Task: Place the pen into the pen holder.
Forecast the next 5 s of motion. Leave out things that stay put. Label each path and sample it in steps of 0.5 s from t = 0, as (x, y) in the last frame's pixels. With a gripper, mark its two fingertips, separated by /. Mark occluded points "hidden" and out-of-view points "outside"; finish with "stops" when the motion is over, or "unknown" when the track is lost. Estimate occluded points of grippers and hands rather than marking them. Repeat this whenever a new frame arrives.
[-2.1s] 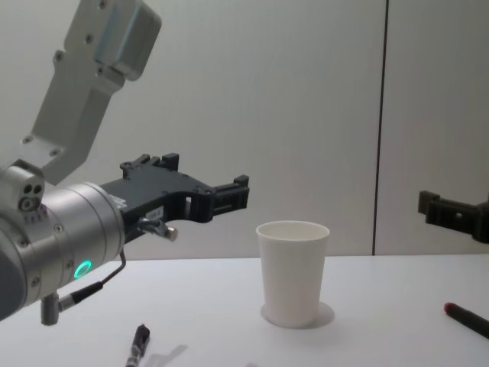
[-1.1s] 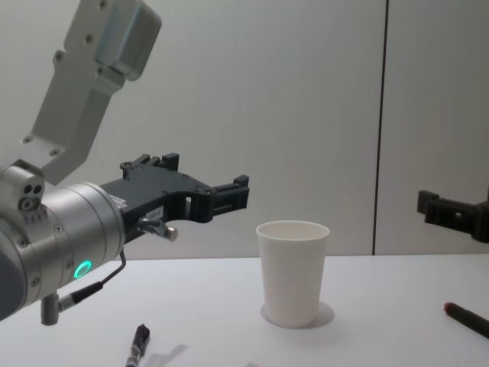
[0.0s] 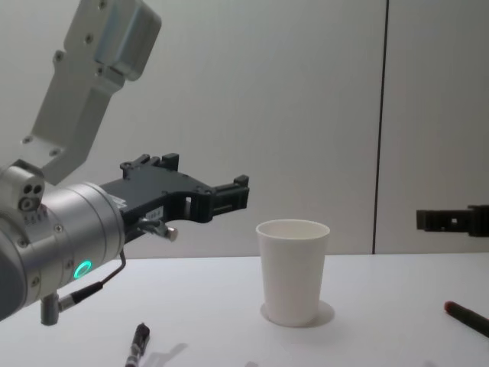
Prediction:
right gripper: (420, 219)/(487, 215) (425, 233)/(487, 228) (430, 247)/(487, 241) (436, 261)/(487, 254) (446, 276)/(487, 268) (456, 290)/(487, 282) (455, 298)/(487, 289) (448, 301)/(487, 292) (444, 307)/(487, 298) (446, 312)/(487, 302) (456, 315)/(467, 307)

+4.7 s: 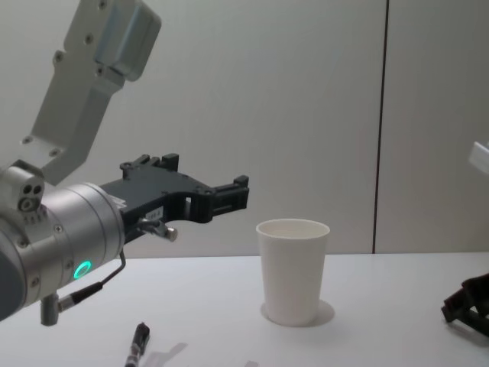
black marker with red ends: (484, 326) (483, 323) (482, 315) (480, 289) (472, 252) (457, 217) (432, 181) (390, 148) (360, 142) (334, 142) (315, 149)
right gripper: (448, 314)/(485, 304) (455, 310)/(465, 303) (452, 299)/(462, 291) (447, 267)/(457, 260) (438, 224)/(449, 218) (423, 183)/(435, 177) (402, 141)/(415, 135) (369, 107)/(385, 100) (343, 100)/(360, 94) (320, 100)/(338, 94) (302, 108)/(319, 102)

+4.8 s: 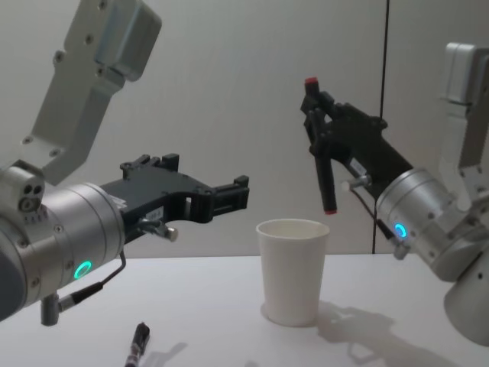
black marker with red ends: (321, 146) (306, 154) (286, 251) stops
right gripper: (308, 104)/(325, 98) (293, 113)/(310, 107) (279, 116)/(311, 111) (274, 123)/(319, 116) (275, 128)/(328, 121) (291, 128)/(344, 123) (319, 135)/(374, 131) (359, 156)/(415, 150) (401, 180)/(459, 173) (430, 198)/(487, 191) (445, 207)/(487, 201)

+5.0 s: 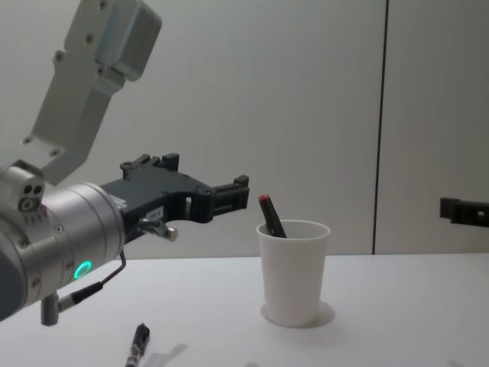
black ballpoint pen: (135, 354) (135, 354) (135, 354) (135, 354) (135, 354) (135, 354) (135, 354) (135, 354) (135, 354) (126, 357) (118, 359)
left gripper: (173, 161)/(242, 183) (164, 172)/(233, 196) (145, 199)/(215, 224) (126, 226)/(196, 251) (115, 262)/(190, 283) (111, 294)/(187, 310) (101, 315)/(178, 331) (90, 332)/(167, 347) (88, 342)/(156, 356) (103, 349)/(145, 359) (118, 355)/(138, 360)

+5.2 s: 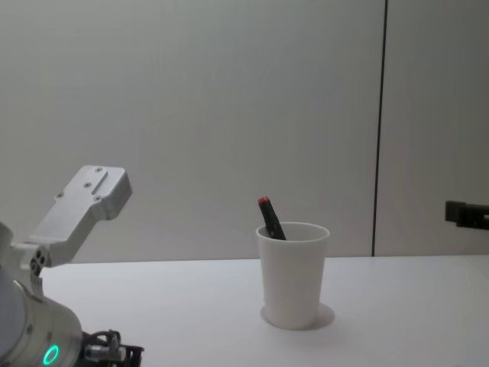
black ballpoint pen: (117, 360) (119, 355) (117, 335) (129, 282) (144, 222) (171, 172) (215, 141) (261, 143) (306, 158) (350, 173) (373, 181)
left gripper: (123, 357)/(138, 359) (121, 350)/(134, 353) (120, 327)/(132, 330) (129, 277)/(141, 280) (139, 220)/(152, 224) (162, 173)/(175, 177) (202, 141)/(216, 145) (247, 143)/(260, 149) (291, 158)/(303, 165) (334, 173)/(346, 181) (355, 181)/(368, 190)

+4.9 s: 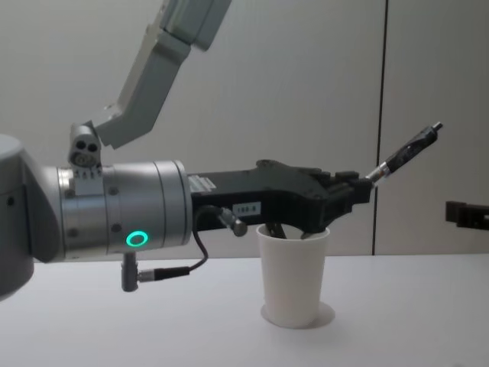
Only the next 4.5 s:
right gripper: (450, 211)/(487, 205) (444, 202)/(487, 201) (447, 191)/(487, 201) (451, 179)/(487, 198) (449, 162)/(485, 189) (447, 146)/(482, 179) (433, 137)/(471, 176) (408, 134)/(452, 177) (398, 131)/(443, 179) (391, 128)/(432, 181)

